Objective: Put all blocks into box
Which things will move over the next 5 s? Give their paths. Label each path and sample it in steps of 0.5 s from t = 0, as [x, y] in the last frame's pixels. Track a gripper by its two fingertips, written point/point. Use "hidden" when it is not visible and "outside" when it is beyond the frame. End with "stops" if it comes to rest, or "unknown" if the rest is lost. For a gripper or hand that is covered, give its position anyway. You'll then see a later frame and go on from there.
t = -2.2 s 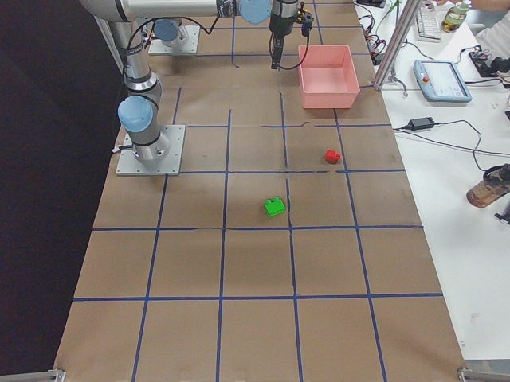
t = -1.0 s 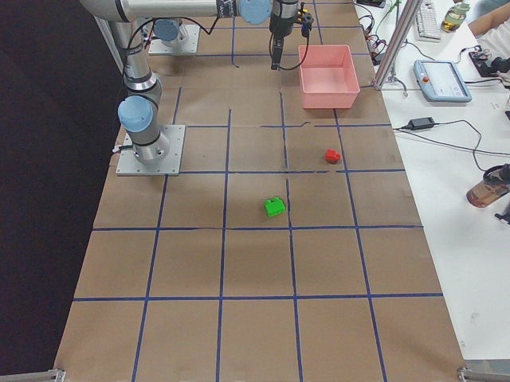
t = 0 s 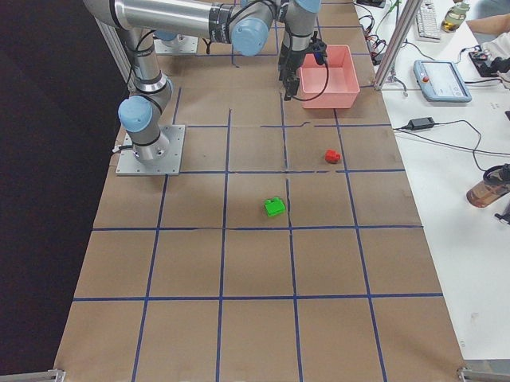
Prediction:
green block: [274, 207] [274, 207] [274, 207] [274, 207] [275, 207] [275, 207] [276, 207] [284, 195] [299, 167] [304, 135] [306, 102]
robot's left gripper: outside outside outside outside outside [269, 1]/[264, 8] [268, 5]/[263, 12] [266, 8]/[262, 15] [265, 12]/[262, 16] [267, 11]/[267, 12] [273, 10]/[273, 11]
robot's right gripper: [282, 83]/[287, 101] [284, 127]/[296, 147] [283, 171]/[295, 193] [277, 190]/[288, 210] [271, 193]/[282, 213] [268, 197]/[278, 216] [268, 202]/[275, 214] [277, 197]/[284, 211] [295, 164]/[302, 178] [307, 115]/[311, 128] [307, 72]/[308, 83]

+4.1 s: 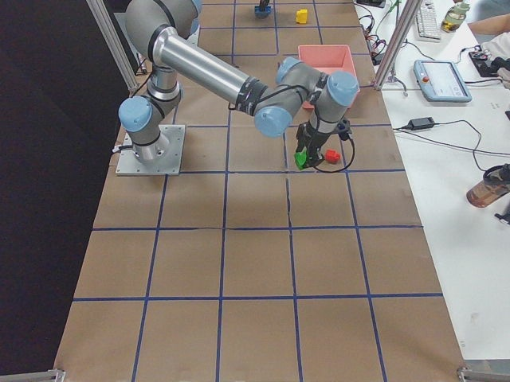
green block: [304, 159] [305, 126] [306, 93] [307, 68] [306, 68] [306, 68] [308, 66] [313, 61] [318, 56] [324, 68] [323, 74]
blue block: [262, 11] hidden hidden hidden hidden hidden [319, 77] [317, 82] [315, 86] stops
robot's left gripper: [265, 12]/[263, 15] [269, 11]/[268, 12] [276, 8]/[275, 10] [288, 7]/[288, 9] [303, 18]/[303, 18] [321, 40]/[322, 40] [321, 44]/[325, 46] [318, 27]/[323, 32] [312, 9]/[314, 17] [308, 3]/[309, 12] [305, 7]/[306, 16]
robot's right gripper: [300, 150]/[305, 164] [309, 102]/[312, 114] [305, 66]/[305, 77] [303, 63]/[303, 73] [303, 63]/[302, 74] [303, 64]/[302, 74] [303, 64]/[303, 74] [307, 59]/[306, 70] [316, 51]/[315, 61] [322, 63]/[321, 73] [324, 64]/[323, 77]

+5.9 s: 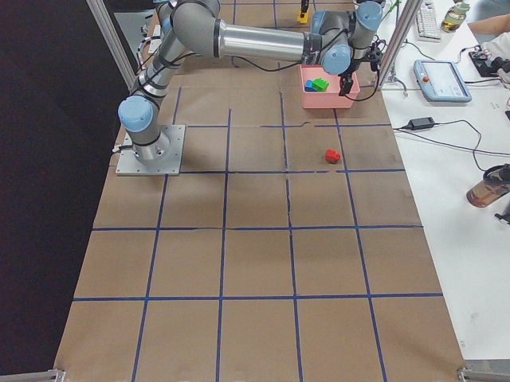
red block: [332, 156] [332, 156] [332, 156] [332, 156] [332, 156] [334, 138] [336, 116] [338, 95] [334, 82] [328, 72] [321, 61]
yellow block: [303, 16] [312, 22] [321, 28] [320, 46] [320, 64] stops
robot's left gripper: [302, 14]/[302, 18] [312, 13]/[312, 16] [320, 25]/[321, 28] [321, 45]/[321, 48] [318, 35]/[319, 43] [300, 15]/[301, 25] outside/[280, 4] outside stops
robot's right gripper: [340, 77]/[341, 95] [340, 122]/[341, 140] [334, 139]/[333, 157] [336, 147]/[335, 164] [332, 152]/[332, 164] [329, 155]/[329, 161] [336, 147]/[336, 154] [336, 107]/[335, 113] [320, 61]/[319, 66] [315, 62]/[313, 69] [317, 59]/[314, 72]

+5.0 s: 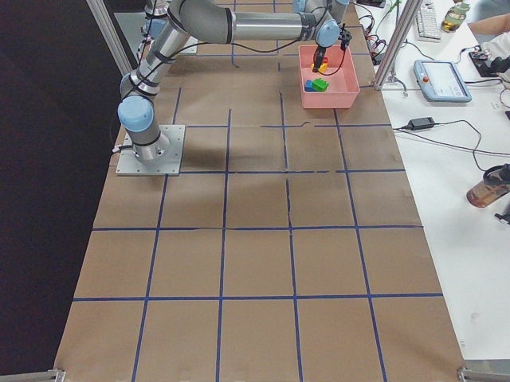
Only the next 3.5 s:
red block: [321, 61] [319, 67] [317, 73] [316, 78] stops
robot's right gripper: [317, 59]/[314, 72] [312, 68]/[317, 81] [315, 70]/[319, 84] [317, 67]/[318, 81] [314, 61]/[314, 75] [288, 55]/[288, 71] [274, 50]/[272, 66] [273, 50]/[271, 66]

